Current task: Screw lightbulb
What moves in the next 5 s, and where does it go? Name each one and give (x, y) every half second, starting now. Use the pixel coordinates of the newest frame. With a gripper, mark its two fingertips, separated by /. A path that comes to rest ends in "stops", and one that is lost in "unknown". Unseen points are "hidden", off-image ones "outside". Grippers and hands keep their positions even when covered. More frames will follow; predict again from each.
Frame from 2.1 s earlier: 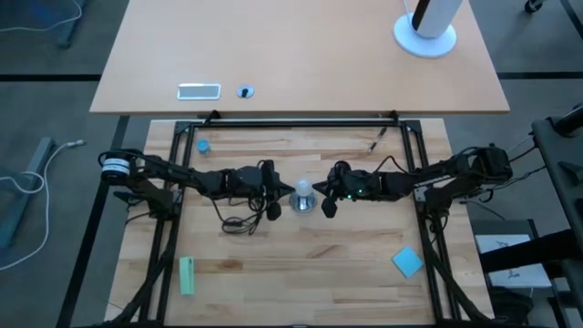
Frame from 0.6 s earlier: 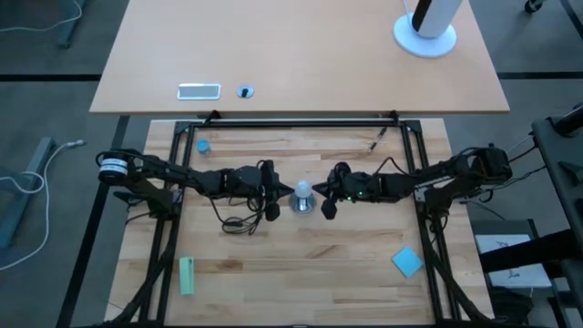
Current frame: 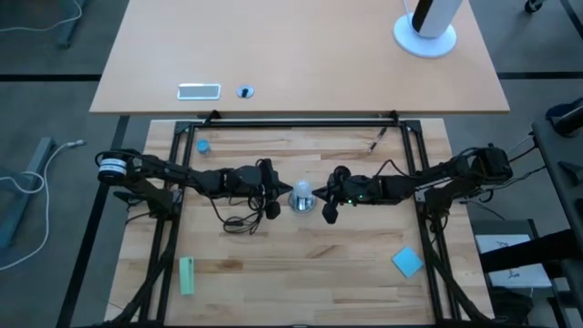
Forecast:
robot's left gripper: (292, 189)/(292, 189) (294, 192)/(294, 192) (294, 187)/(294, 187) (288, 192)/(288, 192) (291, 200)/(291, 201) (298, 197)/(300, 205) (301, 197)/(303, 207) (301, 199)/(303, 208) (300, 198)/(303, 208) (300, 196)/(303, 206) (291, 195)/(293, 205)
robot's right gripper: (312, 193)/(312, 193) (314, 185)/(314, 185) (312, 194)/(312, 194) (316, 197)/(316, 197) (318, 196)/(318, 196) (316, 204)/(317, 199) (301, 205)/(305, 192) (299, 200)/(302, 191) (303, 204)/(307, 192) (313, 204)/(316, 193) (313, 204)/(317, 193)

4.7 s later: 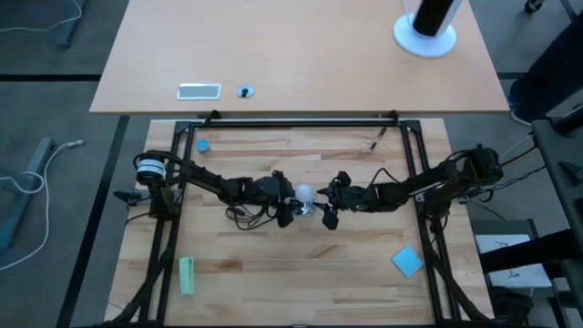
white light bulb: (305, 192) (300, 193) (295, 194) (295, 194) (297, 193) (297, 192) (297, 191) stops
robot's left gripper: (300, 197)/(302, 205) (290, 192)/(292, 204) (281, 191)/(281, 194) (284, 199)/(284, 199) (288, 198)/(288, 198) (287, 194)/(287, 194) (285, 195)/(285, 195) (288, 197)/(288, 197) (284, 193)/(284, 193) (281, 194)/(281, 194) (285, 192)/(285, 192)
robot's right gripper: (313, 204)/(316, 193) (312, 203)/(316, 193) (309, 194)/(310, 191) (306, 191)/(306, 191) (307, 192)/(307, 192) (306, 195)/(306, 195) (310, 189)/(310, 189) (301, 189)/(301, 189) (300, 198)/(300, 198) (305, 198)/(305, 198) (302, 191)/(302, 191)

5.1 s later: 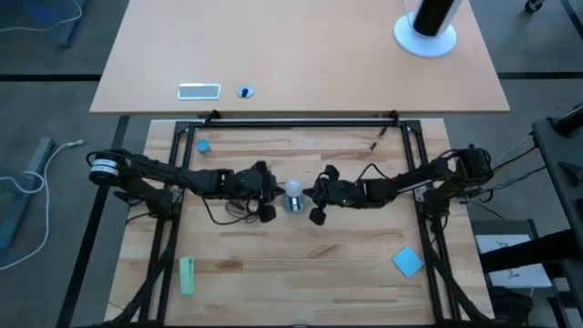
bundled black power cord: (246, 201) (250, 194) (253, 187) (259, 183) (268, 177) (282, 174) (298, 174) (311, 173) stops

